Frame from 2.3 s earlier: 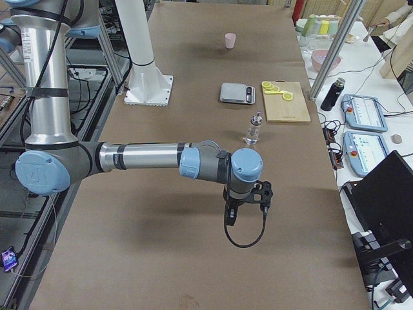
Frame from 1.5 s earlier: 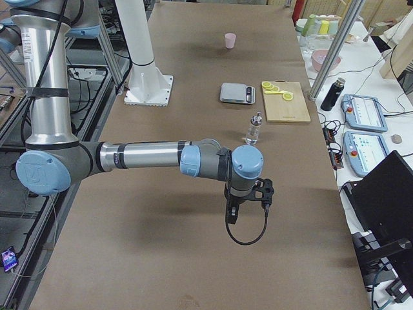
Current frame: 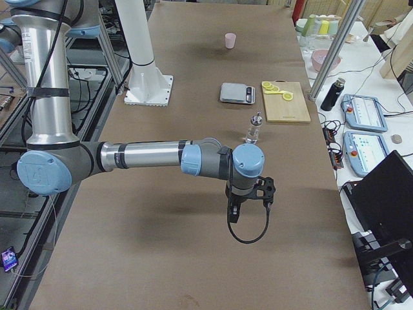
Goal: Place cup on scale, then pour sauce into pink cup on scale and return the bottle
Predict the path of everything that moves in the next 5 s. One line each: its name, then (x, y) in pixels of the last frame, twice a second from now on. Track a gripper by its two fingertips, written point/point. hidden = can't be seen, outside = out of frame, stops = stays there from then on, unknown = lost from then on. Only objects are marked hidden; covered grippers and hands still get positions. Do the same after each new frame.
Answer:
pink cup: (230, 41) (230, 41) (230, 41) (230, 41) (230, 41) (234, 40) (239, 39) (243, 40) (239, 56) (237, 67) hidden
robot's left gripper: outside (245, 6)/(246, 11) (239, 22)/(240, 28) (234, 31)/(234, 36) (231, 34)/(232, 39) (230, 37)/(230, 40) (234, 38)/(234, 38) (242, 38)/(242, 38) (236, 56)/(236, 56) (236, 70)/(236, 71) (232, 79)/(232, 79)
robot's right gripper: (234, 194)/(232, 218) (235, 193)/(233, 216) (236, 191)/(235, 214) (237, 190)/(235, 214) (237, 190)/(235, 214) (237, 190)/(235, 213) (240, 184)/(239, 207) (248, 160)/(250, 182) (253, 139)/(259, 160) (251, 126)/(260, 146) (252, 123)/(261, 142)

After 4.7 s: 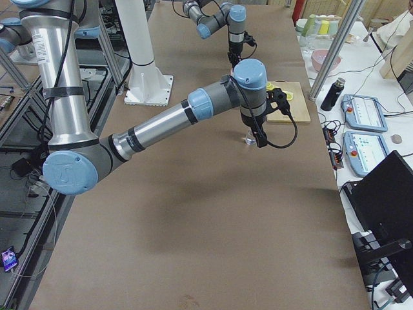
pink cup: (236, 70) hidden hidden hidden (233, 85) stops
robot's left gripper: (234, 74)/(234, 75) (232, 81)/(232, 81) (232, 78)/(236, 82) (232, 61)/(239, 68) (233, 52)/(240, 59) (235, 50)/(241, 56) (238, 46)/(243, 52) (240, 44)/(245, 51) stops
robot's right gripper: (251, 125)/(260, 144) (252, 122)/(261, 142) (252, 120)/(261, 139) (251, 110)/(260, 128) (239, 117)/(247, 132) (233, 124)/(239, 138) (239, 127)/(245, 140) (244, 124)/(251, 136) (249, 125)/(255, 136) (252, 124)/(258, 135) (254, 125)/(260, 135)

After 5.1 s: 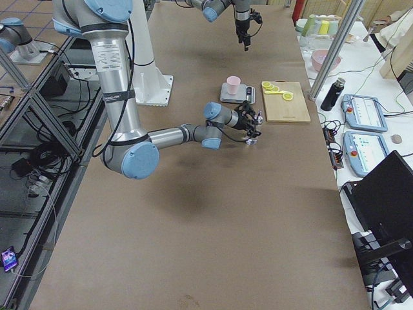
clear glass sauce bottle: (254, 130) (259, 124) (264, 118) (261, 104) (257, 92) (250, 92) (245, 93) (245, 91) (246, 89) (247, 88) (249, 90)
robot's left gripper: (241, 45)/(247, 52) (244, 42)/(249, 48) (253, 24)/(256, 32) (259, 12)/(259, 21) (259, 13)/(259, 22) stops
robot's right gripper: (255, 125)/(261, 135) (261, 122)/(267, 129) (270, 104)/(277, 109) (269, 93)/(276, 93) (251, 92)/(256, 88) (247, 95)/(250, 87) (247, 96)/(250, 86) (249, 95)/(252, 85) (251, 92)/(253, 82) (251, 91)/(253, 81) (251, 91)/(255, 85)

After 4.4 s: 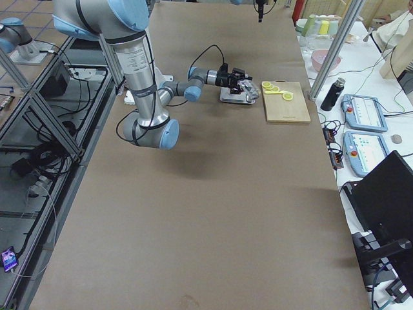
clear glass sauce bottle: (247, 88) (249, 90) (251, 93) (253, 115) (251, 128) (247, 141) (244, 150) stops
robot's right gripper: (251, 91)/(253, 81) (251, 91)/(254, 85) (254, 93)/(259, 91) (256, 111)/(260, 114) (253, 131)/(256, 140) (251, 143)/(253, 153) (250, 147)/(251, 157) (249, 146)/(250, 156) (246, 138)/(249, 152) (234, 135)/(237, 150) (239, 126)/(240, 144)

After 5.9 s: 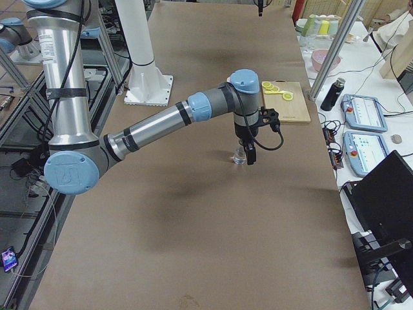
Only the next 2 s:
robot's left gripper: (257, 6)/(258, 14) outside/(251, 4) outside/(241, 0) stops
robot's right gripper: (240, 172)/(243, 193) (232, 187)/(232, 210) (230, 189)/(231, 212) (227, 193)/(227, 216) (227, 196)/(226, 220)

